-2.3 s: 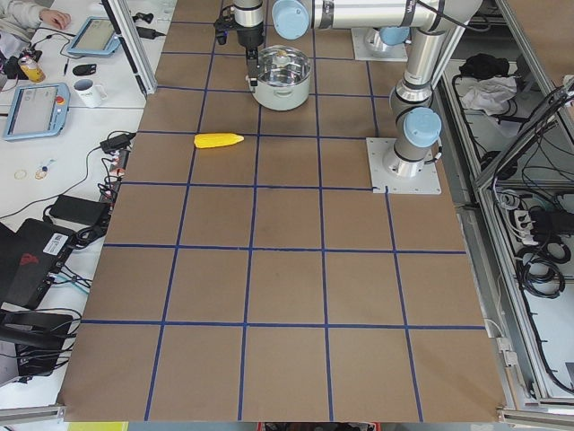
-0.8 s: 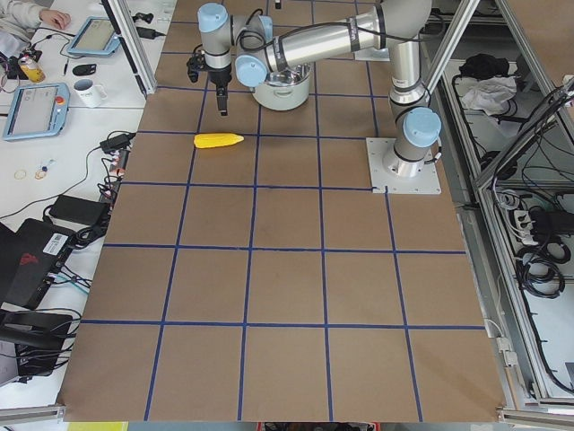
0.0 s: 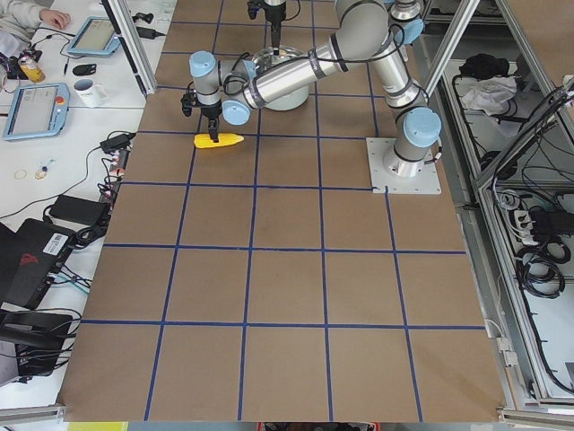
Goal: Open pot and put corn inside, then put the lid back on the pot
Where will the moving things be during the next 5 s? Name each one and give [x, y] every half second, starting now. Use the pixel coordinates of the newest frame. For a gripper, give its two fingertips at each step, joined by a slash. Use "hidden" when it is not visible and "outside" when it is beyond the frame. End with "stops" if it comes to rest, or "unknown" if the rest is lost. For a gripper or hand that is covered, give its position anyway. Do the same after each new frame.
yellow corn cob: [218, 140] [217, 137] [216, 135] [218, 125] [228, 100] [240, 81] [256, 70] [270, 61] [274, 63] [277, 67] [279, 77]
robot's left gripper: [217, 143]/[217, 126] [218, 149]/[218, 133] [217, 146]/[217, 138] [217, 137]/[217, 130] [228, 113]/[228, 108] [239, 83]/[239, 78] [256, 65]/[257, 60] [271, 71]/[272, 66] [277, 72]/[277, 67] [276, 73]/[277, 63] [274, 70]/[274, 55]
robot's right gripper: [274, 53]/[275, 40] [279, 60]/[279, 47] [279, 60]/[279, 51] [279, 60]/[279, 52] [277, 50]/[277, 43] [276, 10]/[276, 3] outside stops

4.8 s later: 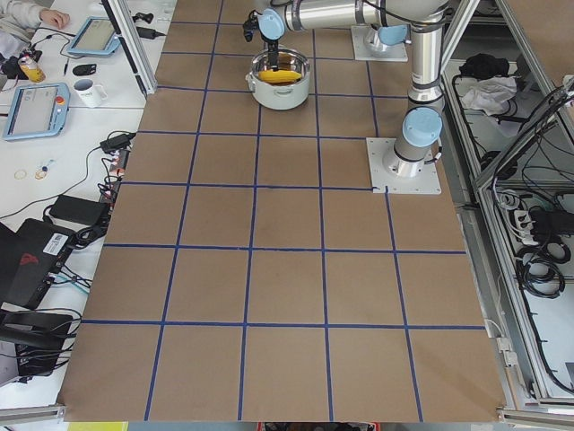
robot's left gripper: [276, 72]/[276, 57] [261, 65]/[260, 50] [241, 74]/[237, 57] [238, 78]/[237, 62] [242, 78]/[241, 62] [247, 76]/[246, 60] [254, 75]/[252, 58] stops
robot's right gripper: outside outside [276, 22]/[276, 15] [275, 50]/[276, 43] [276, 56]/[277, 49] stops

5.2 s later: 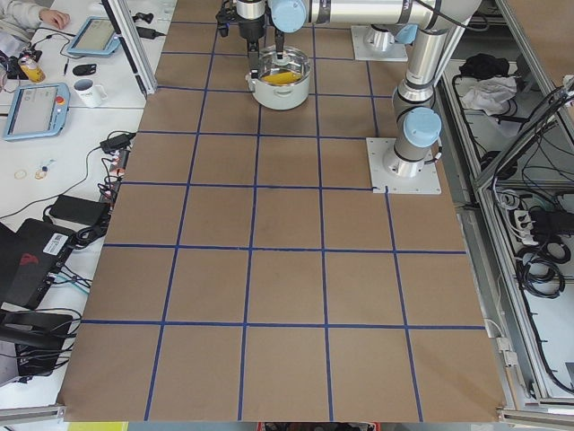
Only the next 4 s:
robot's right gripper: [278, 57]/[278, 44] [280, 24]/[281, 11] outside stops

